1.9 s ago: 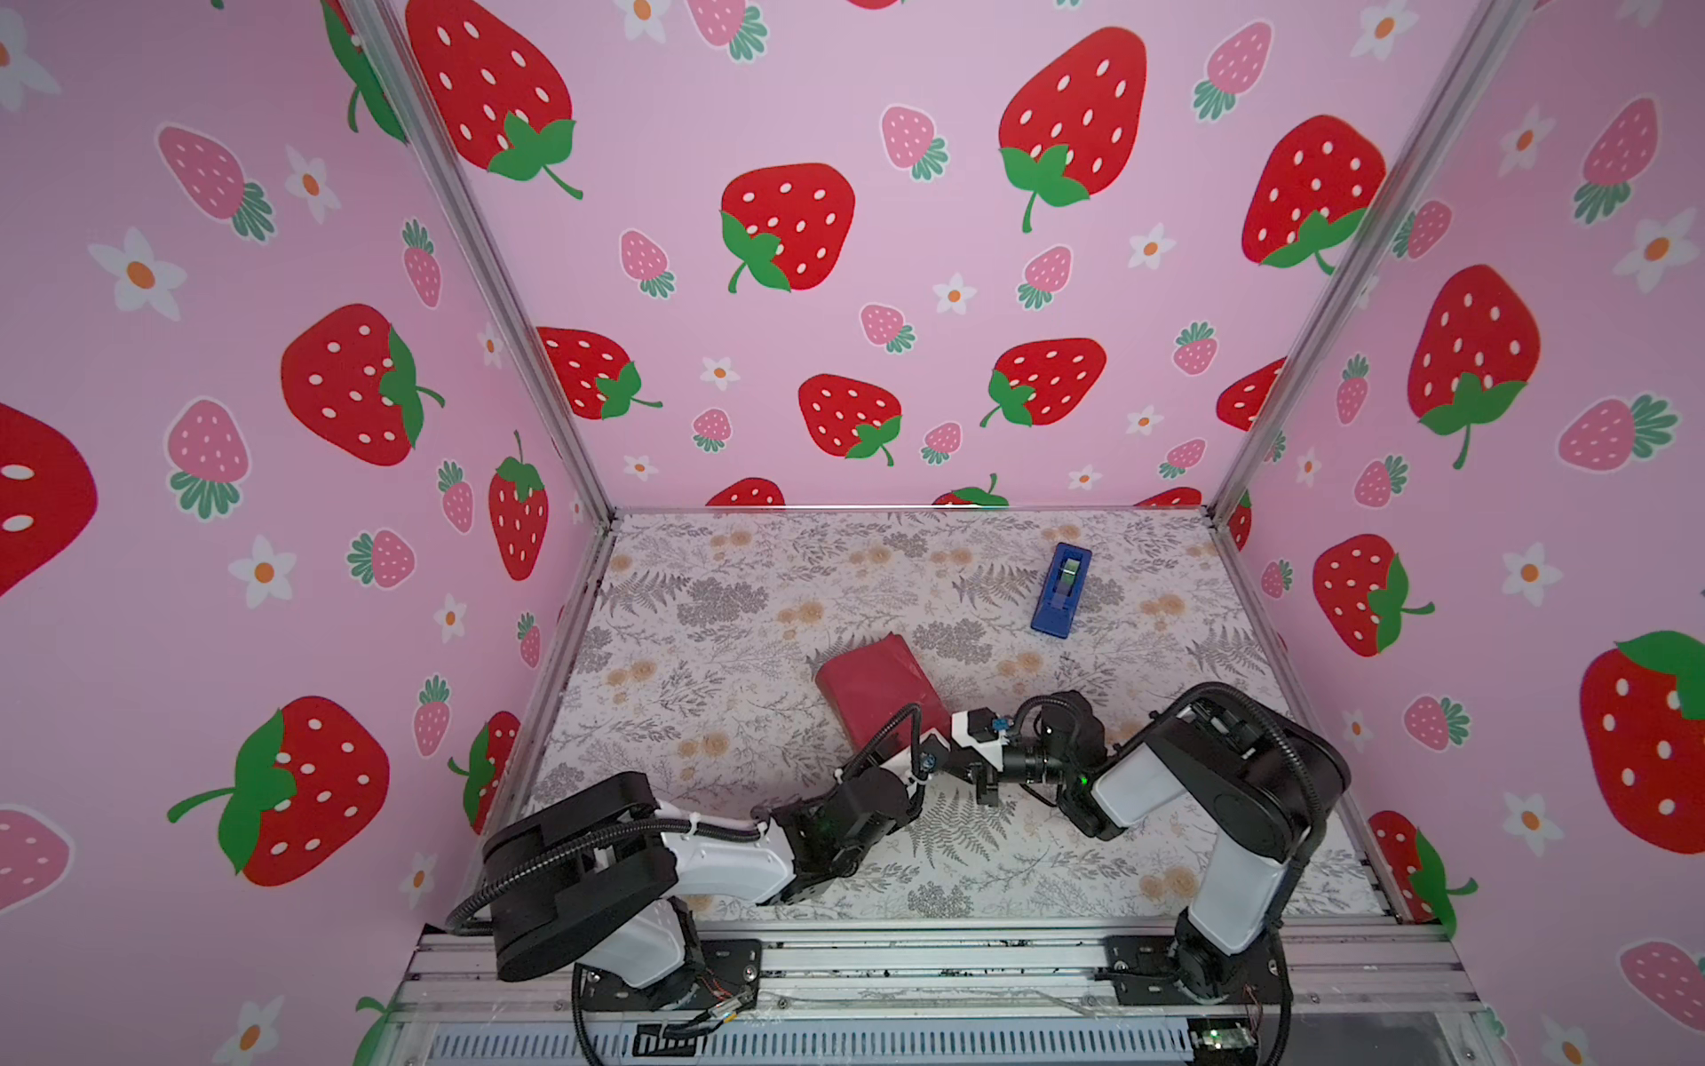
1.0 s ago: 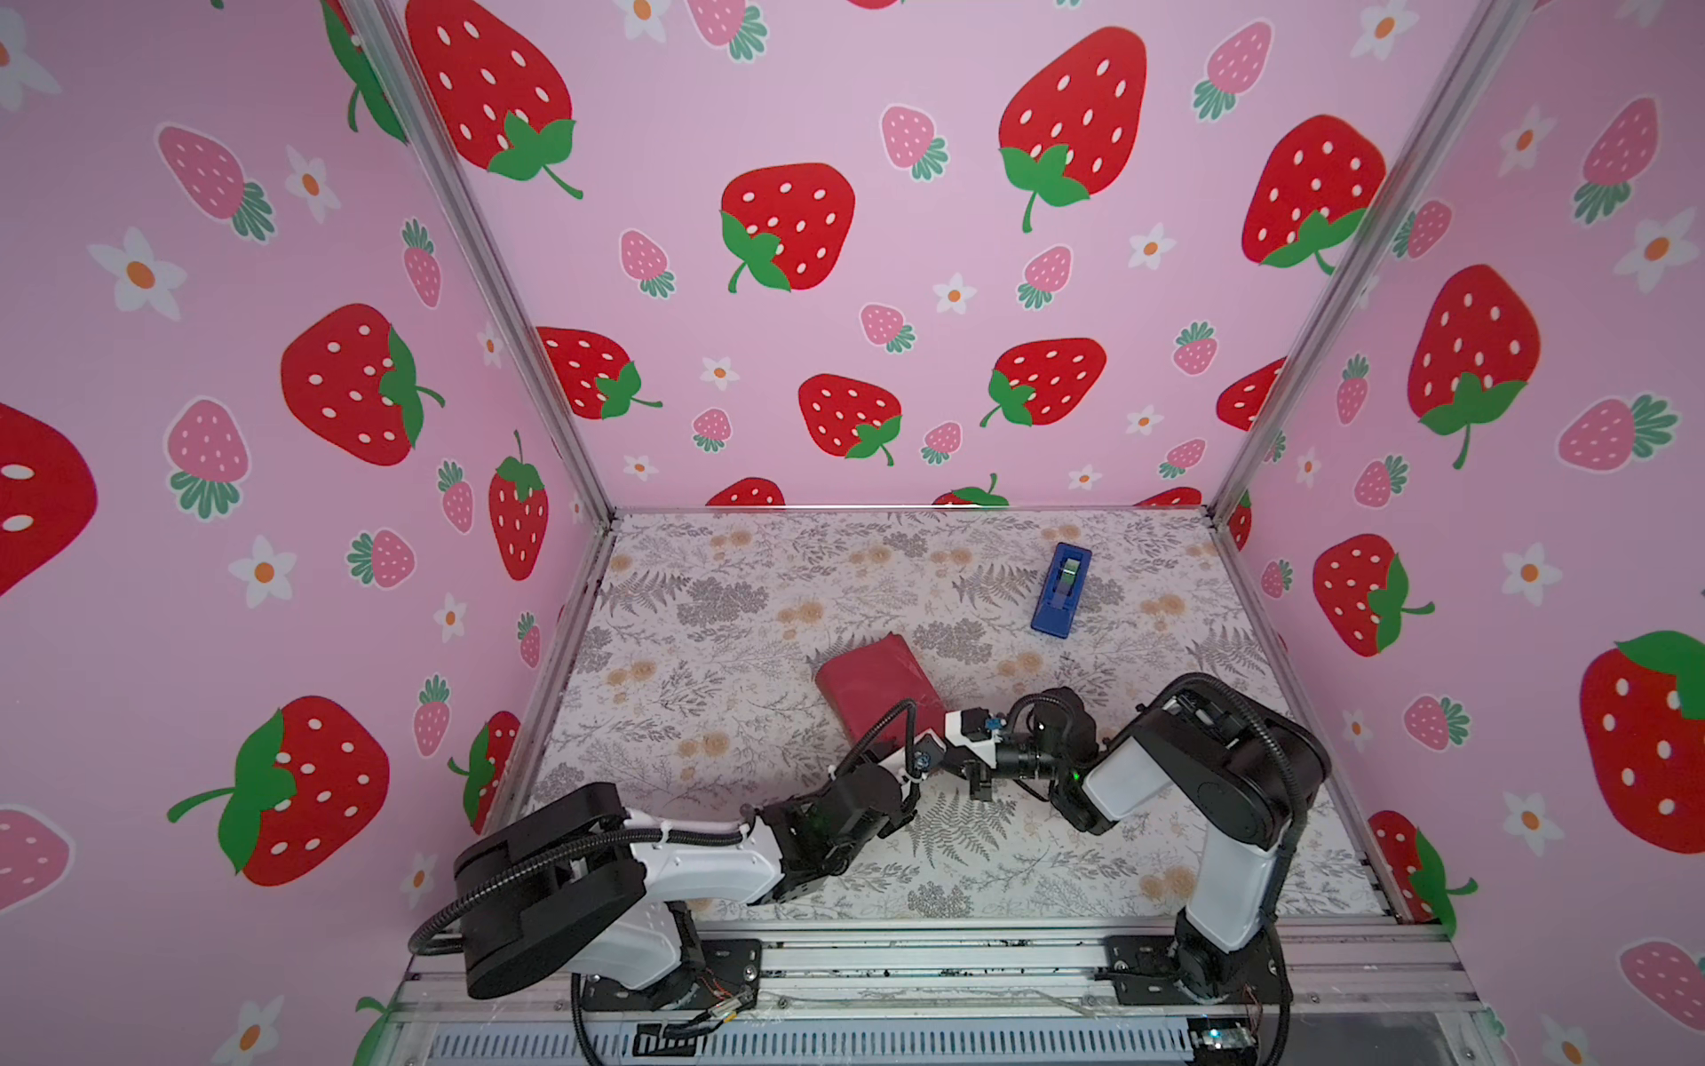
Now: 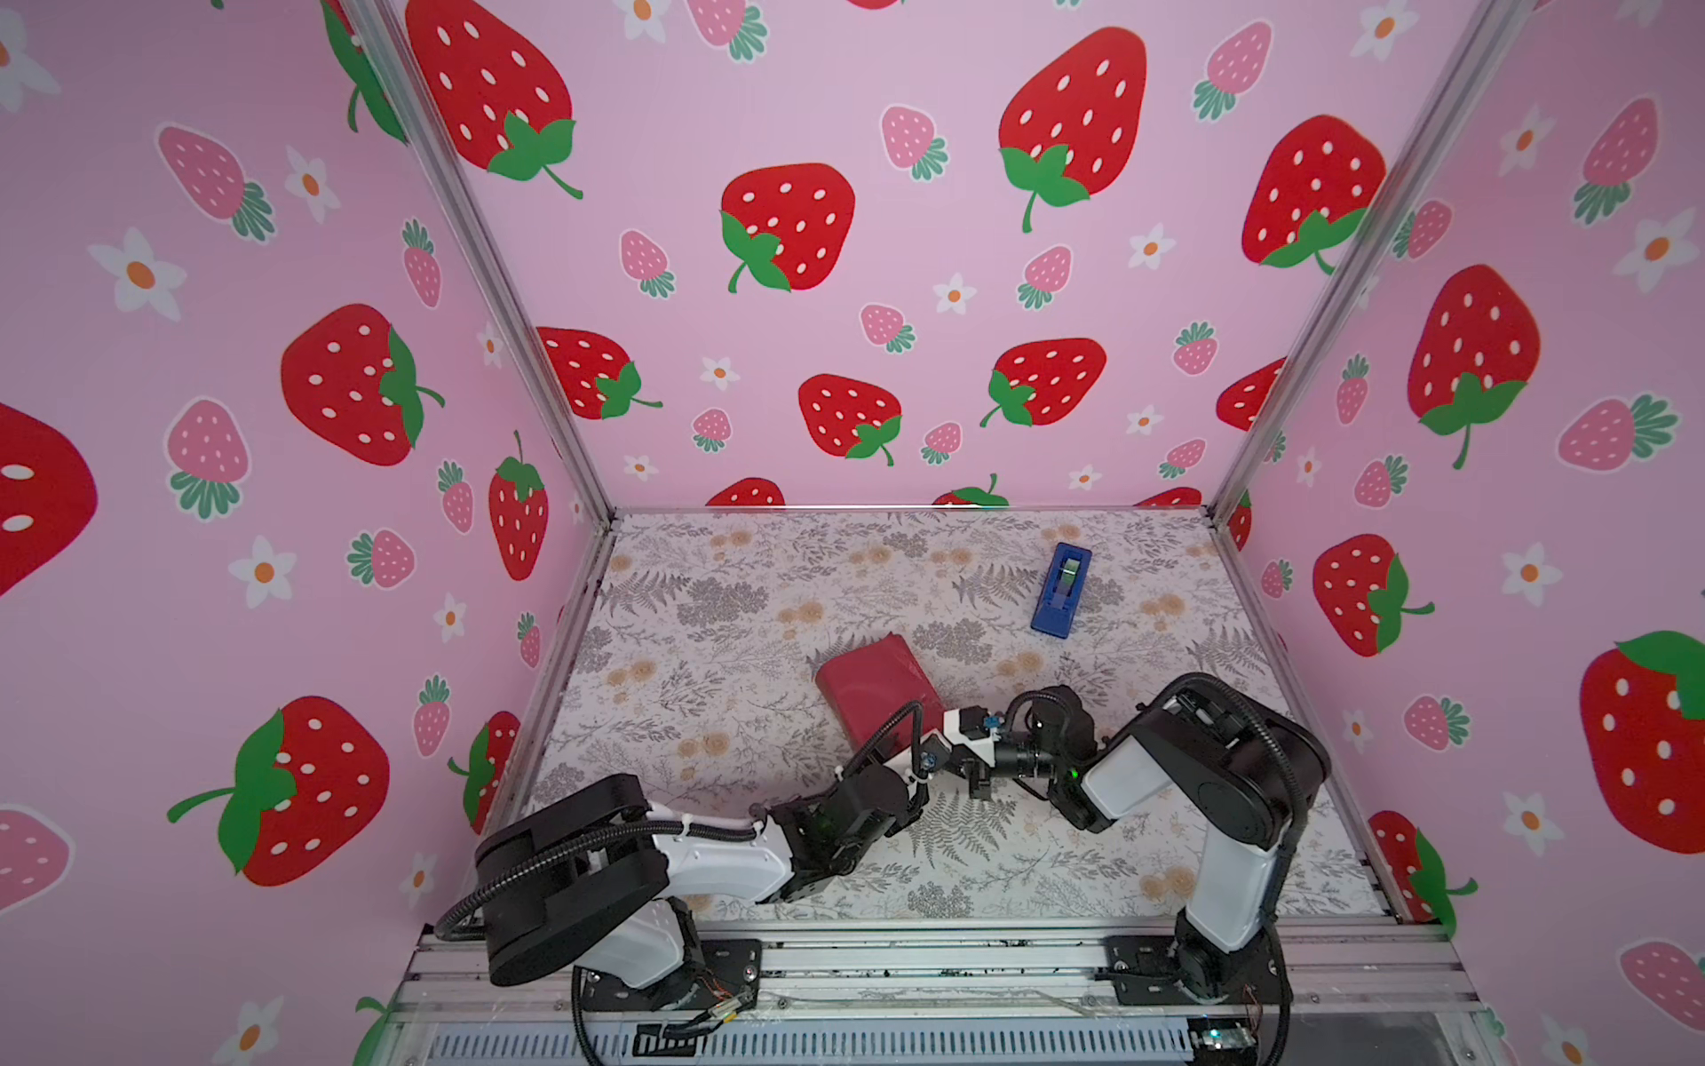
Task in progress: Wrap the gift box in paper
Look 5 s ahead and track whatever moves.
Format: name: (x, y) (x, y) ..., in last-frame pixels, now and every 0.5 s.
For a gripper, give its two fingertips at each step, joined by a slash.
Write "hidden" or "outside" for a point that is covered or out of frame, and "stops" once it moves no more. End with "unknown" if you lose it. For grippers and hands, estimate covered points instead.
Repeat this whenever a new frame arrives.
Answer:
robot's right gripper: (913, 752)/(913, 752) (913, 752)/(913, 752) (915, 748)/(915, 748) (916, 748)/(918, 731) (914, 748)/(920, 709) (945, 715)/(950, 704) (943, 767)/(943, 767) (926, 743)/(926, 743) (926, 730)/(926, 730) (924, 721)/(924, 721) (938, 681)/(938, 681)

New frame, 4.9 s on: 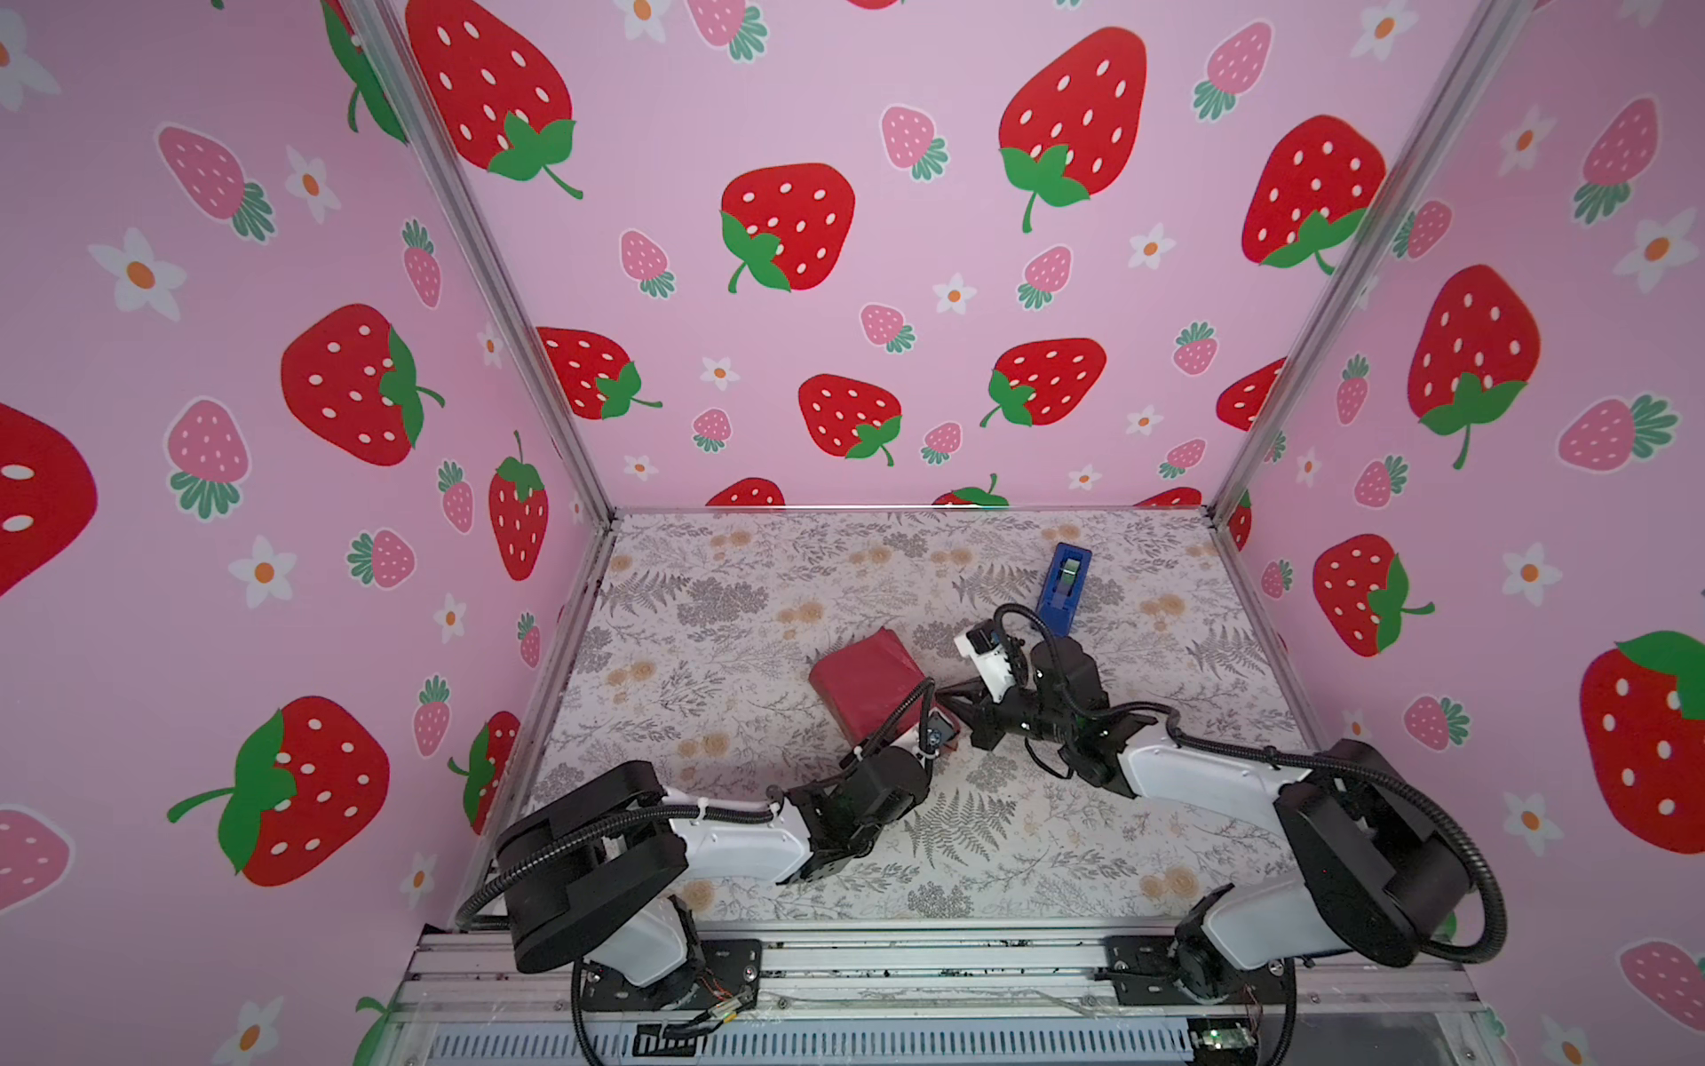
robot's left gripper: (895, 726)/(918, 749) (895, 726)/(918, 749) (895, 726)/(918, 749) (888, 730)/(915, 758) (874, 717)/(907, 747) (817, 690)/(854, 701) (801, 703)/(836, 711) stops
robot's right gripper: (938, 694)/(938, 694) (920, 723)/(920, 723) (915, 728)/(915, 728) (920, 695)/(921, 695) (949, 705)/(961, 709) (919, 748)/(939, 769) (907, 749)/(920, 774) (910, 740)/(920, 761) (917, 752)/(922, 762) (919, 758)/(919, 758) (925, 763)/(935, 782)

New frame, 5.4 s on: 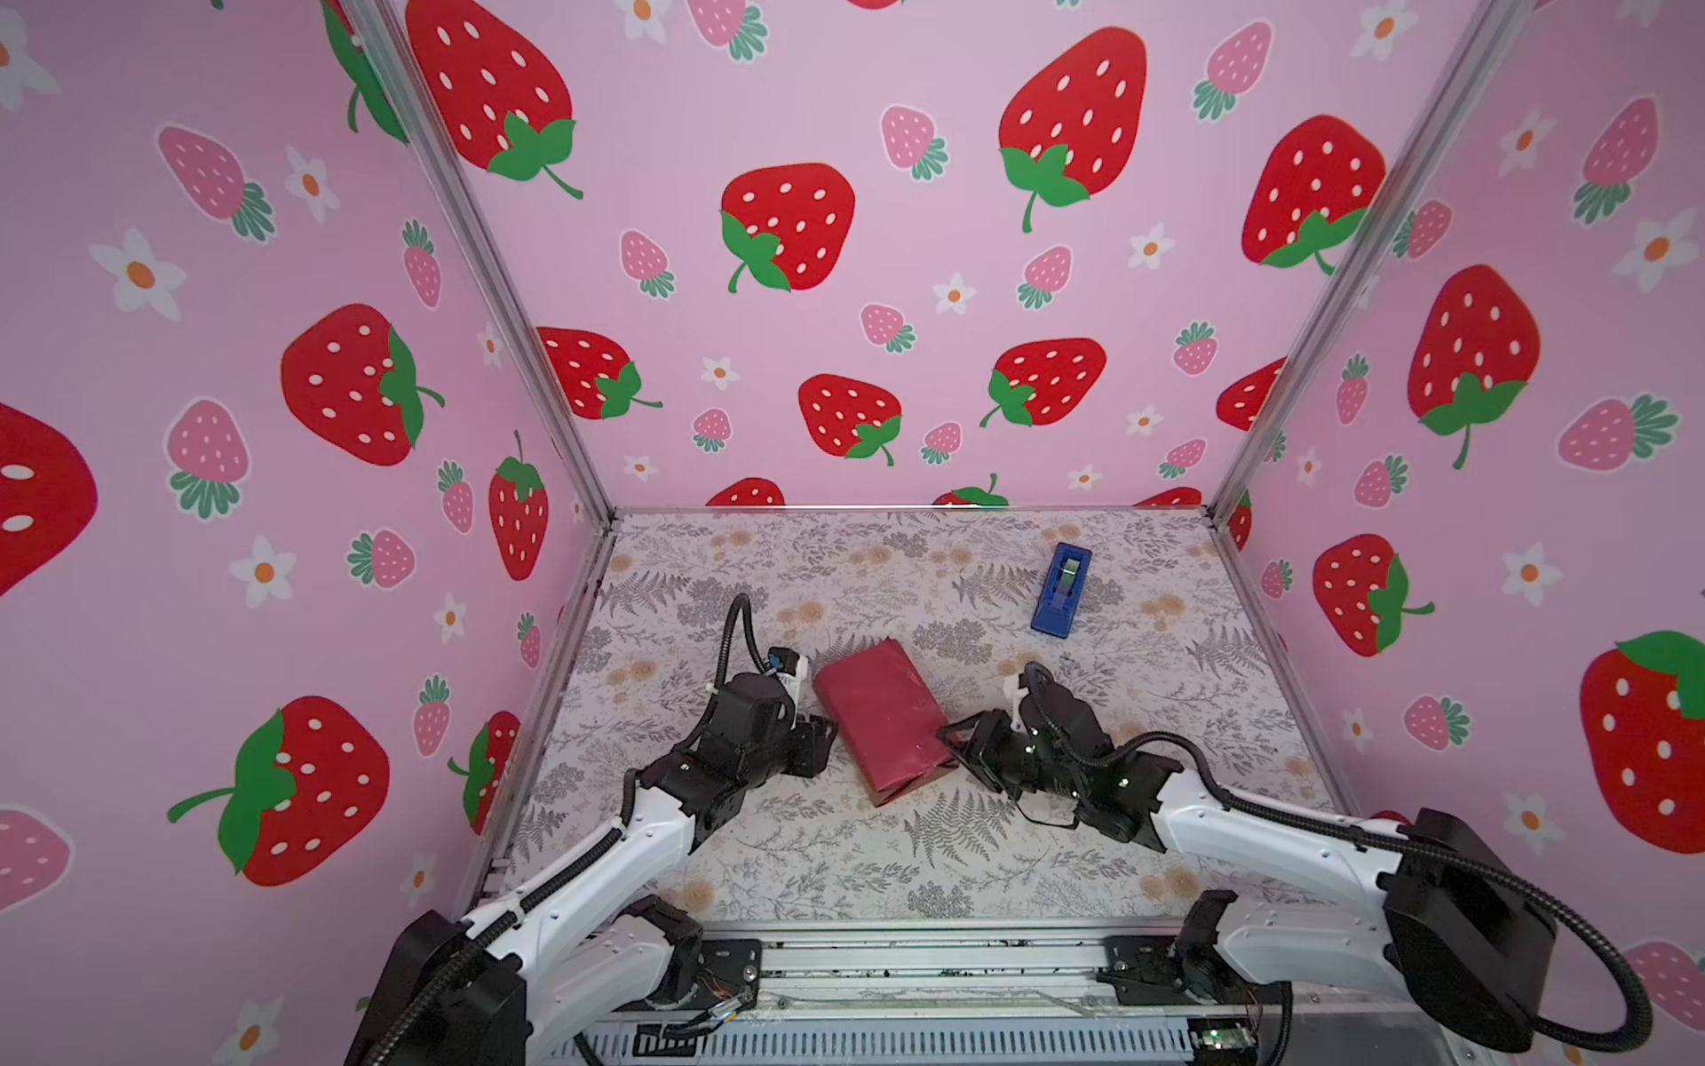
gift box in red wrapping paper: (887, 720) (887, 720) (887, 720) (887, 720) (887, 720) (884, 724) (868, 746) (852, 768) (878, 774) (903, 781) (903, 781)
robot's left gripper: (803, 721)/(834, 725) (802, 727)/(832, 725) (805, 728)/(835, 725) (807, 731)/(836, 728) (809, 722)/(841, 718) (819, 723)/(859, 714) (825, 707)/(866, 697) (842, 699)/(879, 695) (911, 716)/(944, 719) (884, 685)/(923, 691) (841, 706)/(883, 707)
robot's right gripper: (941, 731)/(952, 747) (915, 717)/(923, 722) (907, 731)/(914, 737) (909, 717)/(918, 722) (912, 729)/(922, 733) (918, 701)/(938, 704) (926, 725)/(946, 722) (855, 802)/(875, 792) (991, 688)/(1014, 694) (979, 766)/(994, 781) (962, 786)/(967, 792)

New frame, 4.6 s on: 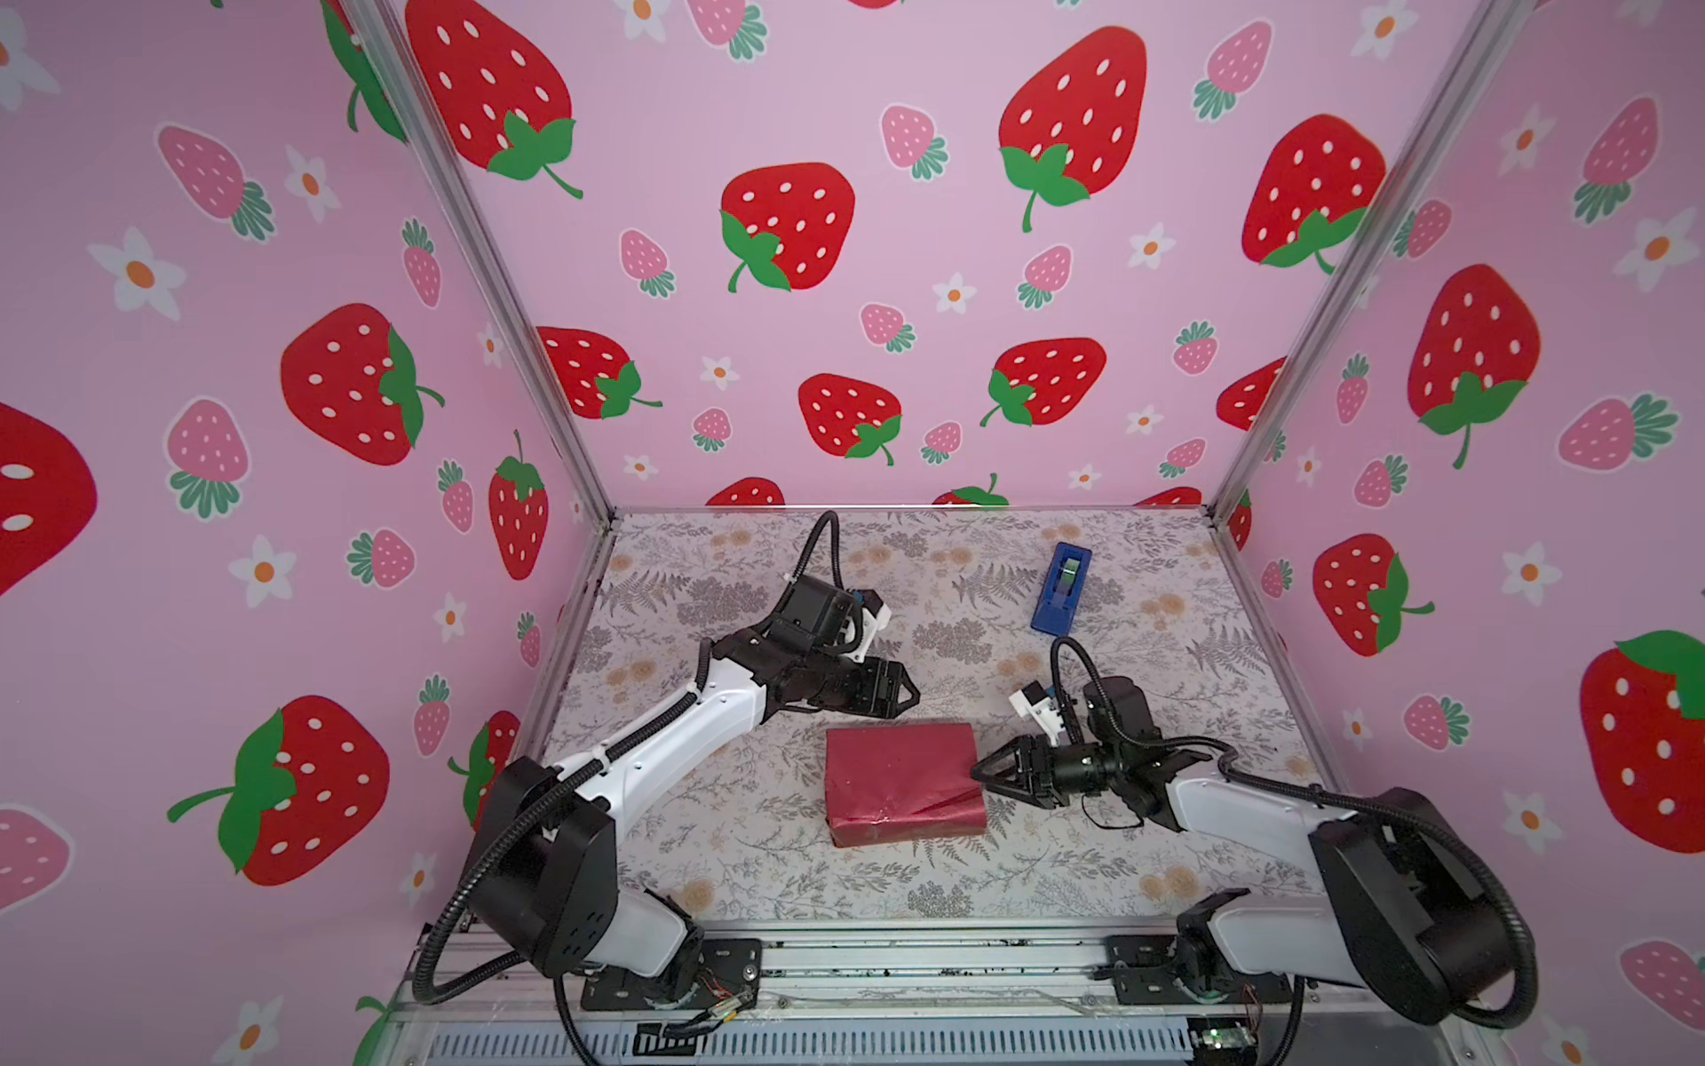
gift box in red wrapping paper: (903, 781) (903, 781) (911, 762) (973, 784) stops
robot's left gripper: (878, 691)/(917, 697) (832, 708)/(873, 707) (806, 707)/(846, 700) (808, 710)/(846, 702) (818, 715)/(854, 706) (827, 719)/(859, 709) (830, 720)/(861, 710) (831, 722)/(862, 712) (831, 724)/(862, 714) (848, 725)/(873, 717) (898, 768)/(911, 766)
robot's right gripper: (972, 772)/(986, 787) (962, 787)/(965, 791) (960, 762)/(960, 762) (967, 728)/(967, 728) (960, 764)/(960, 764) (927, 740)/(940, 739) (962, 735)/(963, 735) (956, 758)/(956, 758) (980, 749)/(980, 749) (1001, 695)/(1004, 695) (1034, 780)/(1036, 780)

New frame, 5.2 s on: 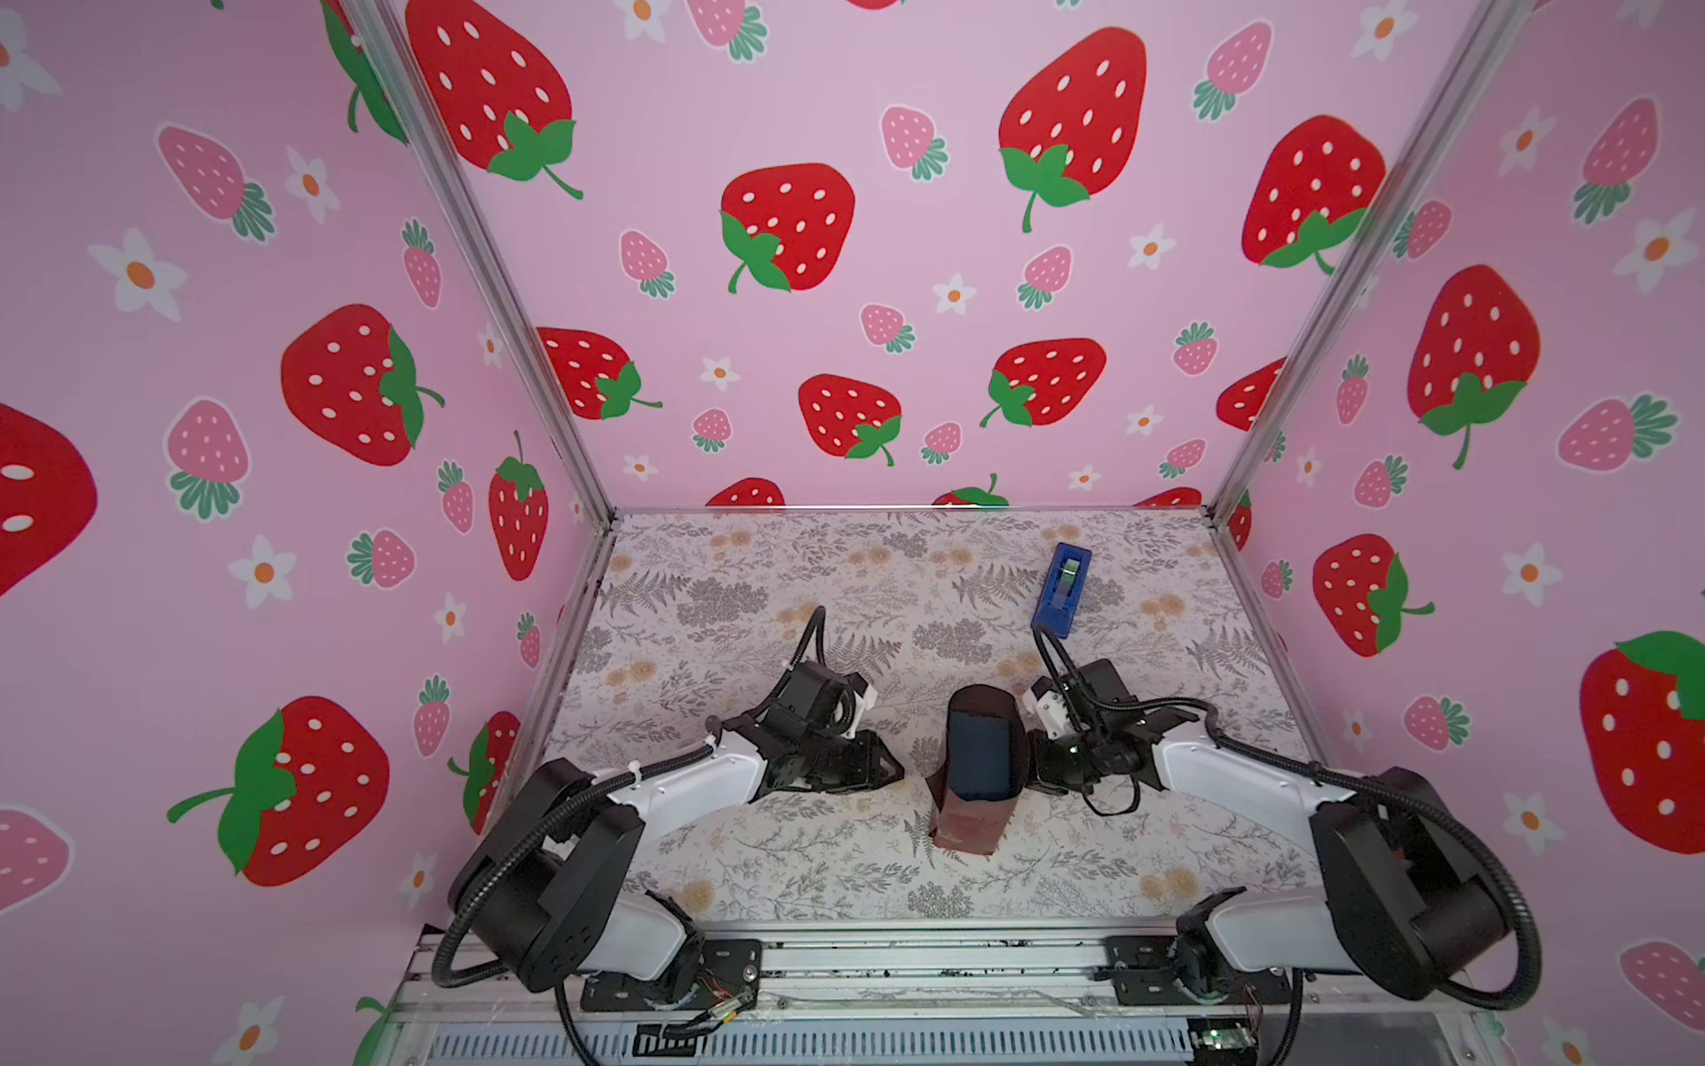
gift box in red wrapping paper: (978, 778) (946, 776) (916, 792) (916, 792) (916, 792) (916, 792) (905, 786) (887, 776) stops
robot's left gripper: (889, 774)/(903, 772) (797, 742)/(826, 734) (790, 747)/(821, 736) (792, 730)/(832, 721) (817, 713)/(853, 725) (844, 750)/(878, 789) (838, 762)/(875, 797) (825, 760)/(865, 791) (829, 762)/(872, 791) (829, 749)/(873, 778) (835, 749)/(873, 769)
robot's right gripper: (1006, 779)/(1008, 779) (932, 748)/(932, 748) (871, 743)/(879, 743) (941, 682)/(990, 671) (991, 741)/(1025, 708) (958, 842)/(987, 794) (930, 825)/(959, 782) (908, 806)/(938, 756) (899, 768)/(938, 733) stops

